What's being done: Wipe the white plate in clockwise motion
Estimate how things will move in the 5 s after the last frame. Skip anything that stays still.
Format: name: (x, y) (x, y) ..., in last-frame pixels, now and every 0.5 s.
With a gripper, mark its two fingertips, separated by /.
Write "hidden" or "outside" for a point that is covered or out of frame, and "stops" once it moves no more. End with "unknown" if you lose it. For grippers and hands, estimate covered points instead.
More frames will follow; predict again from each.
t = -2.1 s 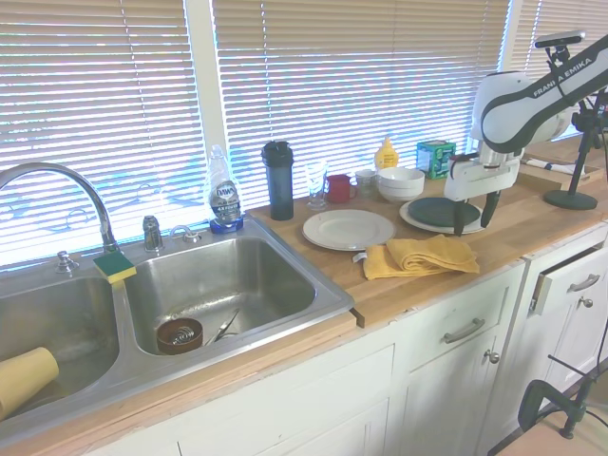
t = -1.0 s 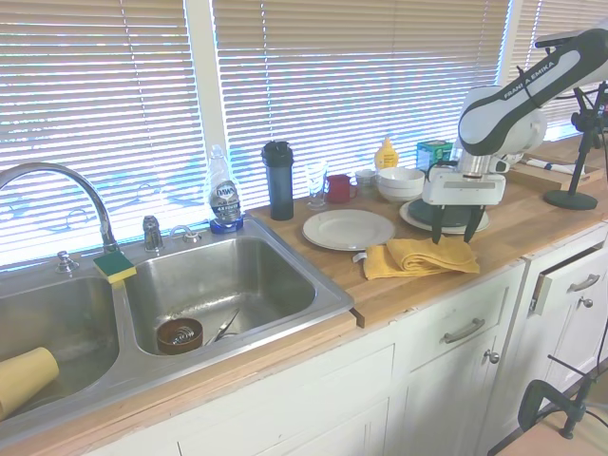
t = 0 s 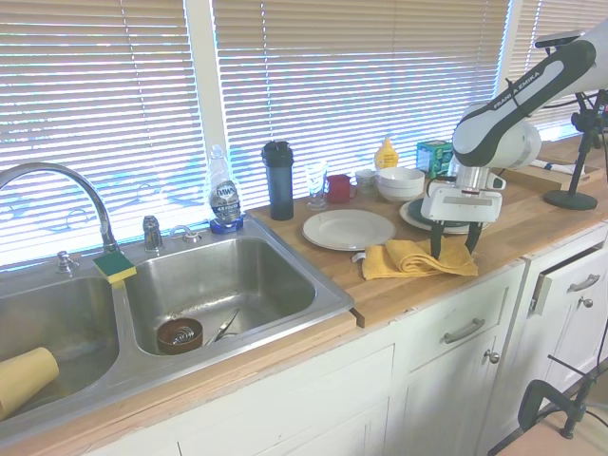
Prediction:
yellow cloth: (419, 258) (419, 258) (420, 258) (419, 257) (411, 246) (397, 227) (377, 199) (366, 205) (357, 219) (349, 221) (342, 221)
gripper: (465, 257)/(438, 257) (463, 256)/(437, 256) (457, 254)/(442, 254) (450, 253)/(444, 253) (438, 240)/(437, 240) (416, 204)/(416, 204) (388, 170)/(388, 170) (369, 159)/(369, 159) (370, 207)/(369, 207) (364, 219)/(363, 219) (353, 220)/(353, 220)

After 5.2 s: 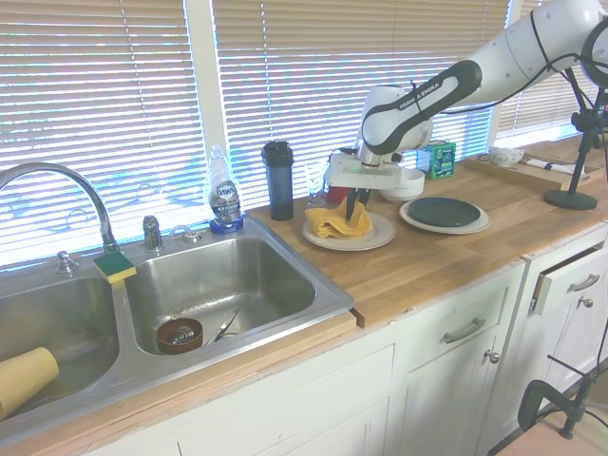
yellow cloth: (339, 221) (349, 221) (361, 225) (362, 233) (349, 236) (333, 231) (328, 221) (335, 216) (348, 217) (358, 223) (354, 227)
gripper: (354, 217)/(353, 217) (366, 214)/(365, 214) (384, 220)/(383, 220) (380, 233)/(380, 233) (369, 236)/(368, 236) (350, 231)/(350, 231) (345, 220)/(345, 220) (353, 214)/(353, 214) (368, 215)/(368, 215) (380, 220)/(379, 221) (373, 227)/(372, 227)

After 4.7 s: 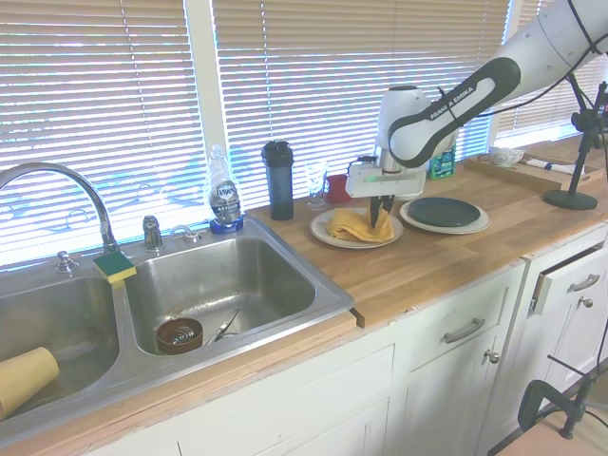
yellow cloth: (361, 225) (350, 228) (333, 224) (335, 216) (346, 213) (361, 216) (369, 222) (363, 226) (356, 225) (353, 234) (350, 245)
gripper: (378, 224)/(377, 224) (366, 227)/(366, 227) (352, 223)/(352, 223) (354, 215)/(354, 215) (366, 210)/(365, 210) (380, 211)/(379, 211) (389, 220)/(388, 220) (381, 225)/(380, 225) (375, 224)/(374, 224) (360, 219)/(359, 219) (354, 243)/(353, 243)

